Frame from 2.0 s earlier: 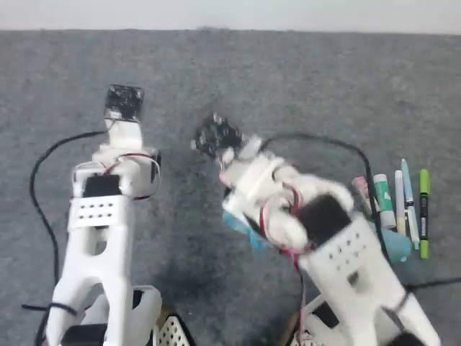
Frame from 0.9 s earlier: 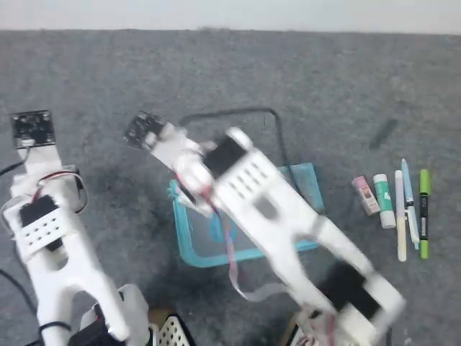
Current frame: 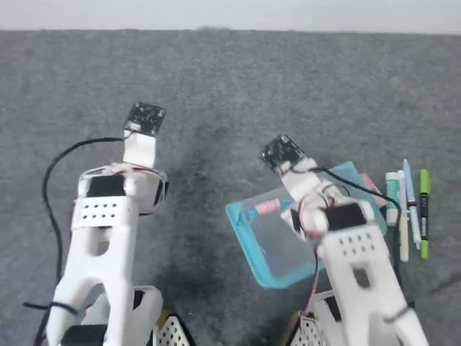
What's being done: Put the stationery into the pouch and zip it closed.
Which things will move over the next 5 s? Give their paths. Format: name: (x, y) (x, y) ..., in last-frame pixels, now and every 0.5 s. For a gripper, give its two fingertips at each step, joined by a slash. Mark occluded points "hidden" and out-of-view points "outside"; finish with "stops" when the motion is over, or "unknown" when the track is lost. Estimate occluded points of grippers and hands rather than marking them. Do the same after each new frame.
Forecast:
blue mesh zipper pouch: (306, 225) (305, 218) (307, 221) (308, 218) (303, 210) (303, 210) (300, 205) (298, 200) (289, 193) (270, 183) (251, 173)
left gripper: (148, 180)/(167, 184) (169, 183)/(187, 189) (187, 172)/(208, 180) (164, 170)/(186, 174) (91, 210)/(111, 207) (99, 219)/(119, 219) (100, 220)/(119, 220) (101, 220)/(120, 221) (111, 210)/(132, 212) (138, 184)/(161, 187) (164, 157)/(191, 163)
right gripper: (288, 210)/(293, 203) (268, 196)/(273, 190) (268, 195)/(273, 189) (282, 178)/(287, 172) (255, 175)/(265, 165) (243, 189)/(246, 176) (240, 183)/(243, 173) (238, 178)/(241, 170) (236, 174)/(240, 168) stops

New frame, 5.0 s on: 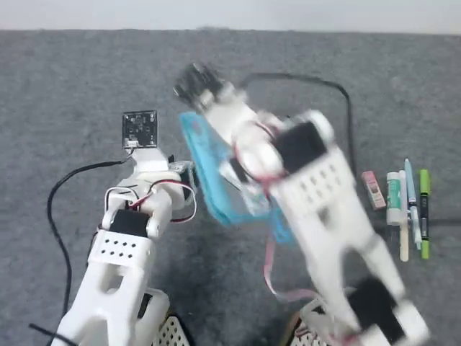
blue mesh zipper pouch: (251, 173) (297, 153) (306, 159) (306, 159) (294, 163) (290, 165) (287, 169) (279, 175) (255, 166) (212, 140) (212, 140)
left gripper: (164, 157)/(191, 163) (148, 131)/(184, 129) (179, 170)/(204, 185) (218, 180)/(246, 200) (215, 178)/(244, 198) (211, 176)/(240, 196) (208, 181)/(233, 196) (218, 193)/(225, 198) (205, 179)/(210, 181) (161, 165)/(169, 165) (162, 165)/(169, 165)
right gripper: (236, 172)/(242, 166) (274, 215)/(279, 209) (274, 210)/(279, 205) (275, 206)/(281, 200) (262, 209)/(268, 203) (257, 210)/(263, 205) (253, 216)/(259, 210) (246, 228)/(252, 222) (254, 222)/(260, 217) (292, 189)/(297, 184) (301, 180)/(308, 175)

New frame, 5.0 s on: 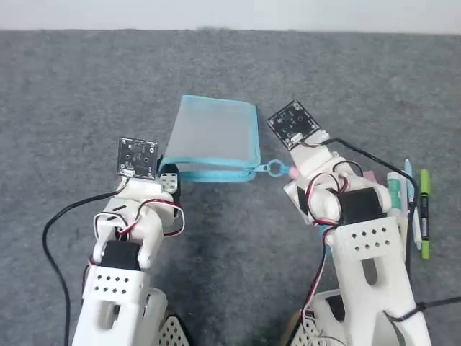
green and black marker: (424, 214) (424, 214) (424, 214) (424, 214) (429, 214) (431, 214) (431, 214) (433, 214) stops
light blue pen: (413, 204) hidden hidden (413, 204) (415, 204) (417, 204) (418, 204) (418, 204) stops
left gripper: (162, 165)/(169, 165) (160, 167)/(167, 168) (166, 169)/(174, 171) (171, 171)/(179, 173) stops
right gripper: (301, 180)/(308, 175) (382, 203)/(399, 193) (401, 208)/(419, 200) (416, 212)/(435, 206) (419, 215)/(439, 210) (421, 216)/(441, 212) (424, 217)/(443, 213) (425, 219)/(443, 214) (428, 209)/(447, 204) (431, 212)/(449, 207) (430, 215)/(448, 209)

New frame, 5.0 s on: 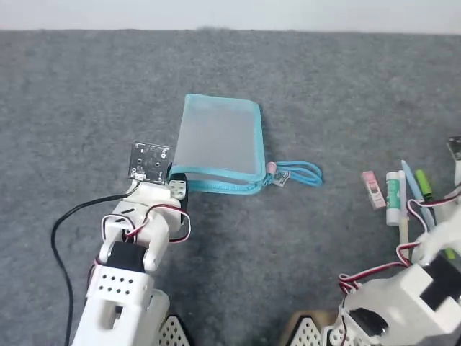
blue mesh zipper pouch: (218, 144) (218, 144) (218, 144) (218, 144) (218, 144) (222, 142) (229, 140) (231, 141) (232, 142) (235, 144) (238, 148)
green and black marker: (435, 215) (437, 215) (424, 208) (338, 204) (261, 208) (259, 201) (261, 188) (256, 181) (252, 174) (243, 159) (224, 134)
light blue pen: (422, 204) (421, 204) (412, 207) stops
left gripper: (171, 171)/(179, 173) (171, 171)/(179, 173) (171, 171)/(179, 173) (171, 171)/(179, 173) (171, 171)/(179, 173) (180, 172)/(186, 174) (192, 173)/(199, 176) (195, 174)/(201, 177) (197, 175)/(203, 178) stops
right gripper: (430, 215)/(448, 209) (433, 219)/(444, 215) (421, 214)/(431, 210) (342, 215)/(350, 209) (275, 224)/(281, 217) (269, 215)/(274, 207) (268, 199)/(274, 191) (260, 189)/(269, 181) (253, 179)/(264, 171) (251, 167)/(265, 158) (256, 150)/(276, 141)

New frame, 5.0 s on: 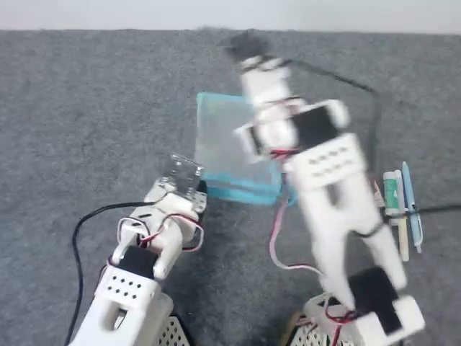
blue mesh zipper pouch: (238, 148) (232, 146) (232, 146) (232, 146) (232, 146) (232, 146) (232, 146) (231, 145) (225, 141) (220, 140) (220, 141)
green and black marker: (224, 134) (221, 131) (221, 131) (221, 131) (221, 131) (221, 131) (221, 131) (220, 131) (214, 128) (203, 129) (196, 129)
light blue pen: (412, 207) hidden hidden hidden (402, 206) (355, 208) (307, 210) (269, 208) (269, 190) (252, 178) (241, 169)
left gripper: (197, 177)/(204, 180) (187, 174)/(194, 177) stops
right gripper: (256, 150)/(276, 141) (352, 187)/(371, 179) (395, 217)/(412, 209) (403, 217)/(417, 211) (401, 218)/(412, 214) (359, 222)/(368, 217) (318, 225)/(325, 219) (282, 223)/(288, 216) (272, 199)/(278, 192) (263, 171)/(275, 163) (250, 159)/(267, 149)

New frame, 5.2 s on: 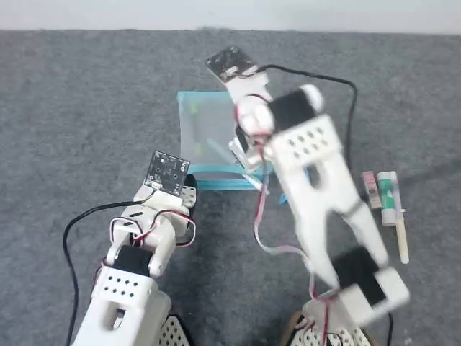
blue mesh zipper pouch: (221, 141) (237, 152) (226, 149) (207, 142) (212, 142) (214, 142) (214, 142) (214, 142) (214, 142) (215, 142) (218, 142)
green and black marker: (195, 129) (232, 135) (226, 131) (207, 124) (213, 123) (214, 123) stops
light blue pen: (238, 167) (255, 165) (249, 154) (235, 142) (241, 141) (243, 141) (243, 141) (243, 141) (243, 141) (243, 141) hidden
white and cream pen: (399, 217) (399, 217) hidden hidden (399, 217) (399, 217) (400, 217) (397, 218) (375, 208) (331, 193) (284, 196)
green and white glue stick: (387, 199) (387, 199) hidden hidden hidden (387, 199) (387, 199) (381, 200) (373, 200) stops
pink eraser: (372, 190) (372, 190) hidden hidden (372, 190) (372, 190) (372, 190) (366, 190) (359, 191) stops
left gripper: (185, 172)/(192, 174) (189, 179)/(196, 182) (177, 175)/(184, 178) (158, 169)/(166, 170) (164, 169)/(172, 171) (166, 169)/(174, 171) (166, 169)/(174, 171) (166, 169)/(174, 171) (166, 169)/(174, 171) (169, 169)/(177, 171) (174, 170)/(182, 172)
right gripper: (244, 159)/(262, 147) (274, 194)/(291, 182) (315, 202)/(331, 190) (359, 202)/(375, 190) (379, 226)/(398, 212) (388, 235)/(407, 221) (390, 239)/(409, 226) (392, 240)/(407, 232) (381, 229)/(390, 224) (342, 213)/(350, 207) (289, 208)/(295, 201)

